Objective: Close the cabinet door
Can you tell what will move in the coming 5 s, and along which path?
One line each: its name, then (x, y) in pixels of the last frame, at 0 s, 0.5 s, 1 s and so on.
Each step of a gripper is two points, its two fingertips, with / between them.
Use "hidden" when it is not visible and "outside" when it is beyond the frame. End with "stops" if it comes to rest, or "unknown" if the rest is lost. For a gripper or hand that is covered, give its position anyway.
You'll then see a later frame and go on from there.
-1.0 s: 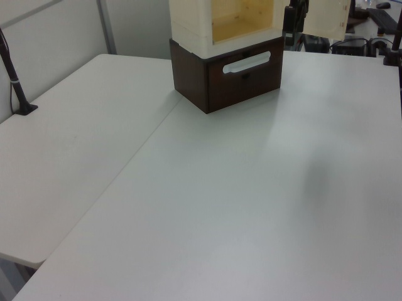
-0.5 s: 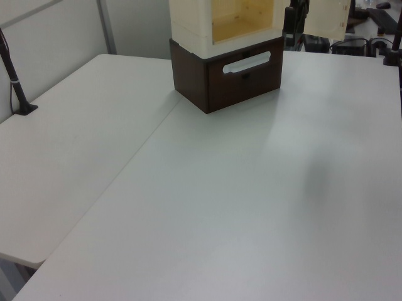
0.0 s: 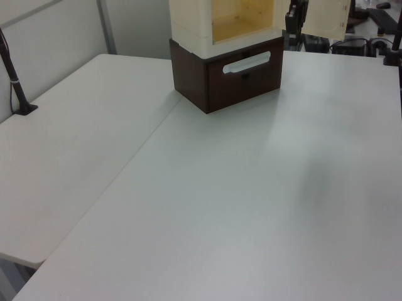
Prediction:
cream cabinet door with brown handle: (313, 12) (313, 12) (313, 12) (313, 12) (313, 12) (313, 12) (298, 16) (270, 18) (250, 14) stops
gripper: (297, 39)/(294, 44) (296, 23)/(296, 24) outside outside outside outside outside outside outside outside outside

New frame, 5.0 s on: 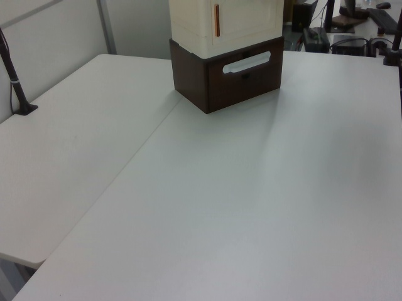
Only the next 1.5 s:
gripper: outside (258, 28)/(258, 28) (284, 47)/(284, 47) (297, 35)/(294, 46)

